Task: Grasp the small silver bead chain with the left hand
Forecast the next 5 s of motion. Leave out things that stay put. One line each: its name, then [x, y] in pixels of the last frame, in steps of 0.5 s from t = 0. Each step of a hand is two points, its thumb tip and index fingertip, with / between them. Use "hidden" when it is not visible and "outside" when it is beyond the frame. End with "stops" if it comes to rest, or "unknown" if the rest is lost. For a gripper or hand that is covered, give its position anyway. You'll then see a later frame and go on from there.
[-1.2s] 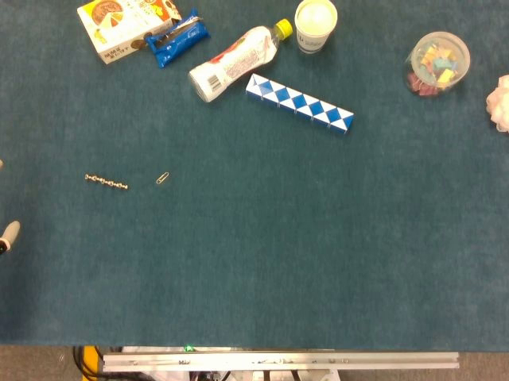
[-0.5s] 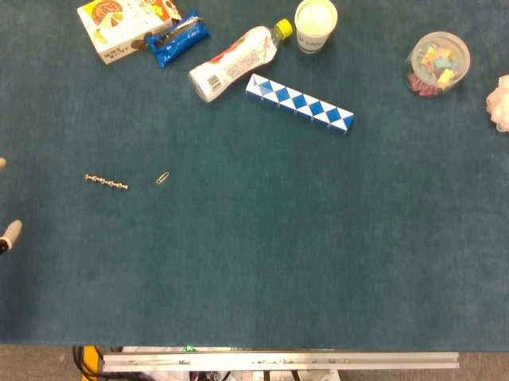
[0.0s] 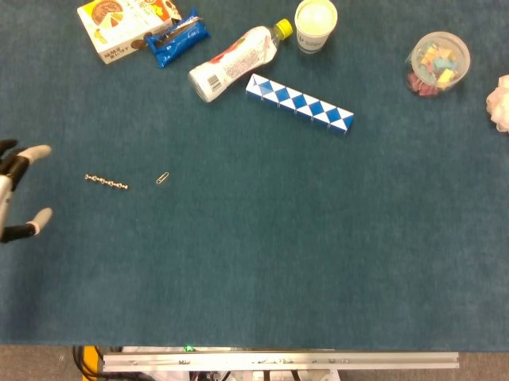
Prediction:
left robot hand: [49, 210]/[49, 149] [86, 201]/[97, 166] [98, 193]/[103, 169] [107, 194]/[111, 174] [112, 196]/[113, 179] [115, 190]/[115, 178] [119, 188]/[118, 178] [120, 189]/[120, 181] [121, 189]/[120, 182] [123, 189]/[122, 182] [124, 186]/[123, 179]

